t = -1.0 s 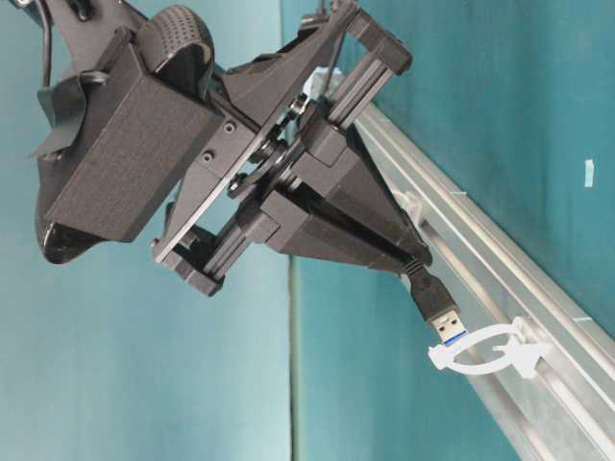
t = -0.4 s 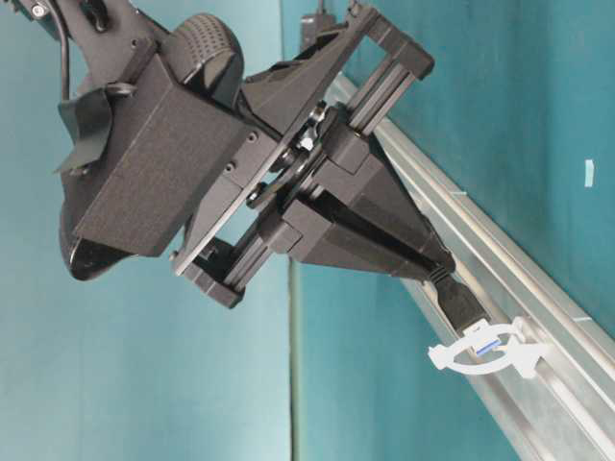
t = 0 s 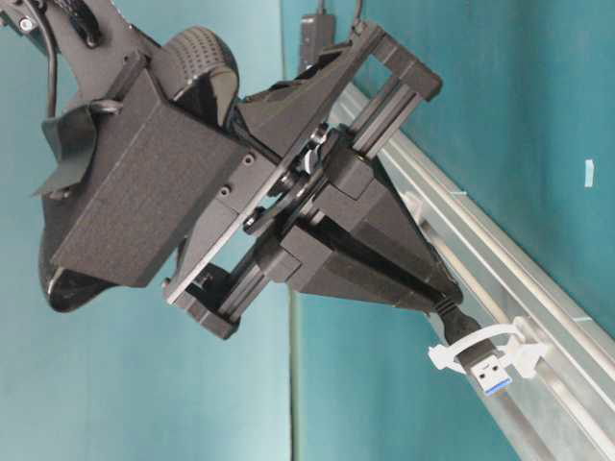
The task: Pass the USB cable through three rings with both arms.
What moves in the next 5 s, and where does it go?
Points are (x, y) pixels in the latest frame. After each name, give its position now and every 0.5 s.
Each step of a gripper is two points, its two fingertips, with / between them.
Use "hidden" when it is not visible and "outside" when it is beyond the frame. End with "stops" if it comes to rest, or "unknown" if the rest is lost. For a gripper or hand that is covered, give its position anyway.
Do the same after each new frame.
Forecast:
black USB cable: (373, 228) (375, 231) (378, 233) (380, 235) (381, 236) stops
left gripper: (437, 310)/(460, 298) (440, 318)/(464, 304) (446, 323)/(470, 309) (446, 334)/(471, 320) (447, 341)/(472, 327) (447, 343)/(472, 328) (448, 342)/(474, 326) (446, 344)/(487, 311) (426, 353)/(508, 274) (388, 341)/(473, 270) (355, 313)/(434, 254)
right gripper: outside (366, 407)/(421, 425) (441, 411)/(477, 435) (472, 380)/(499, 399) (494, 358)/(516, 376) (502, 351)/(523, 372) (505, 352)/(525, 371) (505, 353)/(526, 372) (510, 373)/(529, 392) (516, 396)/(534, 415) outside

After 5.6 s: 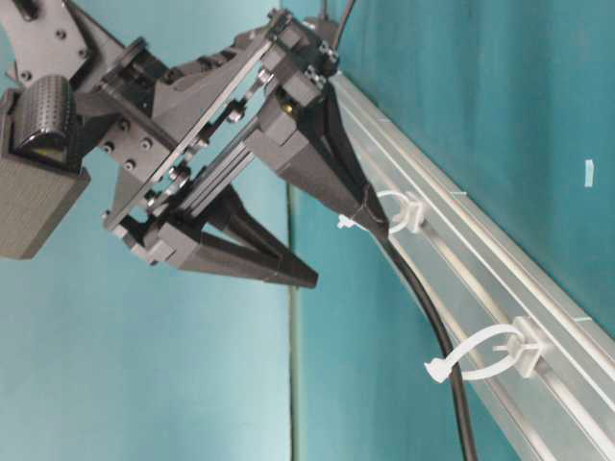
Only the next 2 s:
left gripper: (316, 280)/(385, 235) (288, 290)/(356, 251) (260, 300)/(326, 266) (231, 309)/(297, 282) (0, 307)/(55, 279)

